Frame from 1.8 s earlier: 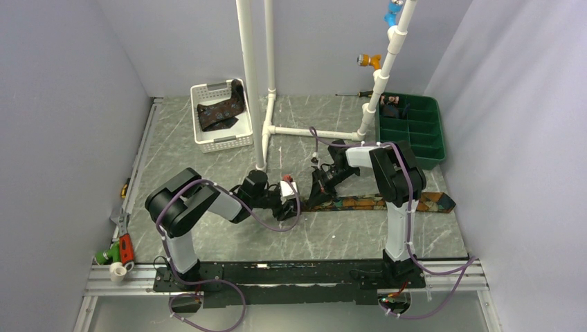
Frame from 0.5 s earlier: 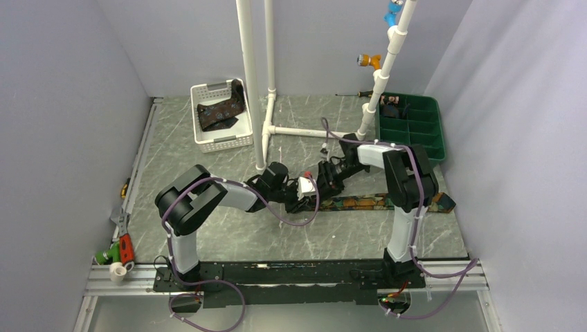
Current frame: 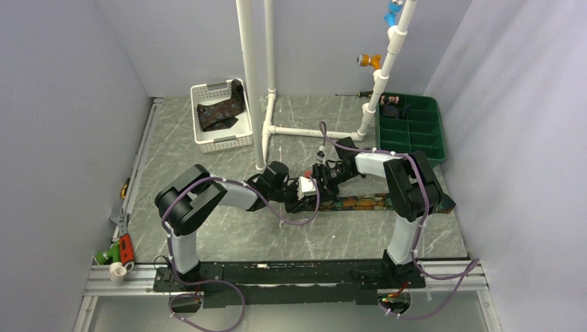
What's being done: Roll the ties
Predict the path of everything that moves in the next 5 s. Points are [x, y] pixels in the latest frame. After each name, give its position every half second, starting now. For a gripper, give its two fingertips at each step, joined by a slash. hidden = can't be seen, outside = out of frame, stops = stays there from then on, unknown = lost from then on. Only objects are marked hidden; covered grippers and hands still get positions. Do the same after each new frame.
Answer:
robot's right gripper: [304, 199]/[311, 203] [301, 199]/[308, 202] [306, 201]/[306, 201] [311, 201]/[311, 202] [319, 202]/[319, 202] [320, 203]/[320, 203] [322, 199]/[331, 201] [309, 198]/[319, 201] [314, 202]/[314, 202] [322, 204]/[322, 204] [321, 201]/[324, 203]

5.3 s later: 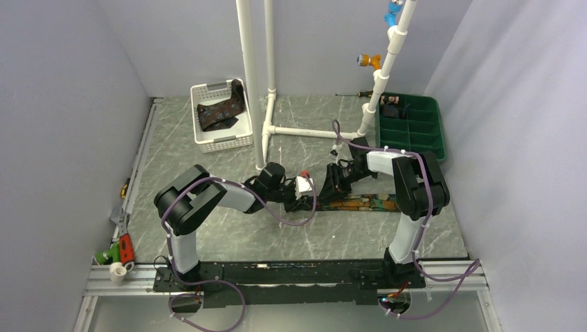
orange and green patterned tie: [373, 203] [373, 203] [372, 203] [372, 203] [372, 203] [372, 203] [372, 203] [372, 203] [361, 198] [352, 191] [352, 191]
robot's left gripper: [309, 201]/[310, 206] [309, 200]/[310, 207] [301, 195]/[304, 214] [317, 201]/[319, 208] [317, 201]/[317, 208] [317, 202]/[317, 209] [315, 192]/[315, 212] [321, 196]/[321, 216] [310, 198]/[311, 205] [294, 193]/[298, 207] [300, 194]/[301, 201]
robot's right gripper: [319, 198]/[323, 200] [316, 201]/[316, 201] [319, 203]/[319, 203] [319, 203]/[319, 203] [328, 194]/[336, 197] [314, 201]/[319, 202] [324, 205]/[324, 205] [332, 206]/[332, 206] [315, 201]/[315, 201] [300, 199]/[300, 199] [303, 197]/[304, 197]

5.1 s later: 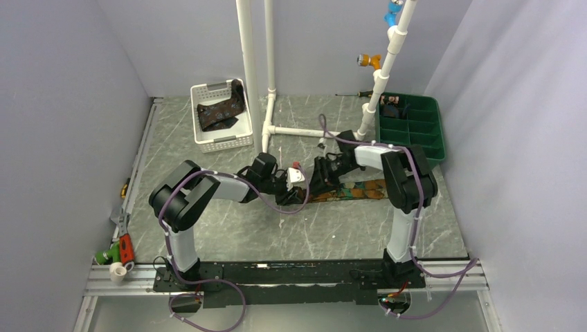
robot's left gripper: [300, 194]/[301, 202] [302, 195]/[302, 202] [302, 189]/[303, 204] [310, 185]/[312, 202] [317, 191]/[318, 196] [315, 194]/[315, 200] [315, 190]/[315, 197] [310, 196]/[309, 202] stops
robot's right gripper: [307, 191]/[313, 193] [300, 193]/[307, 196] [310, 195]/[310, 195] [318, 195]/[318, 195] [320, 194]/[320, 194] [327, 191]/[329, 192] [329, 194]/[330, 195] [327, 196]/[330, 197] [340, 192]/[347, 192] [373, 208]/[381, 205] [373, 207]/[373, 207]

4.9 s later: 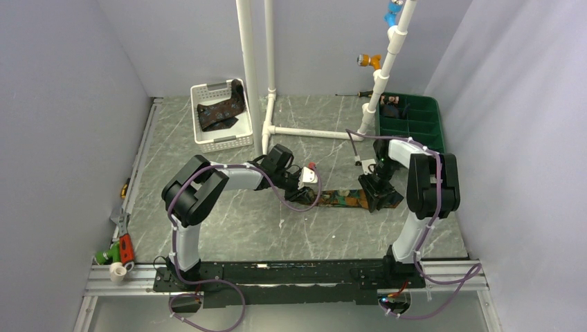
robot's right gripper: [371, 211]/[377, 210] [377, 194]/[378, 194] [375, 195]/[385, 192] [332, 180]/[341, 183] [307, 191]/[314, 194] [311, 195]/[312, 195] [319, 196]/[320, 196] [324, 198]/[324, 198] [320, 197]/[320, 197] [329, 188]/[336, 189] [319, 194]/[325, 198]

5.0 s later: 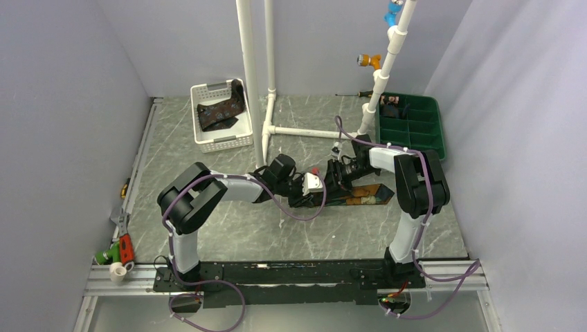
robot's left gripper: [313, 199]/[313, 205] [313, 199]/[313, 205] [315, 194]/[315, 211] [327, 190]/[327, 205] [327, 196]/[327, 201] [323, 197]/[323, 202] [317, 195]/[318, 200] [317, 195]/[318, 201] [317, 190]/[319, 204] [325, 185]/[326, 202] [331, 193]/[332, 202]
robot's right gripper: [318, 194]/[324, 198] [319, 198]/[319, 199] [325, 200]/[325, 200] [330, 201]/[330, 201] [333, 199]/[333, 199] [341, 193]/[342, 193] [335, 191]/[340, 193] [317, 189]/[324, 193] [325, 194]/[325, 195] [333, 198]/[334, 198] [335, 198]/[335, 198]

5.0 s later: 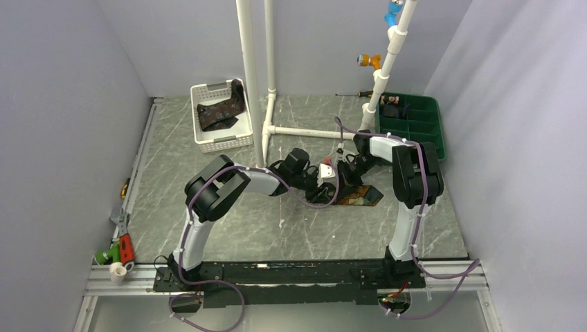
orange and green patterned tie: [350, 195] [344, 194] [344, 194] [345, 194] [349, 194] [349, 194] [342, 195] [341, 194] [336, 194] stops
robot's right gripper: [335, 198]/[335, 198] [331, 187]/[341, 190] [328, 193]/[328, 193] [340, 196]/[340, 196] [345, 199]/[345, 199] [345, 198]/[345, 198] [342, 192]/[343, 192] [340, 196]/[340, 196] [336, 184]/[345, 184] [329, 192]/[333, 194] [333, 194]/[333, 194]

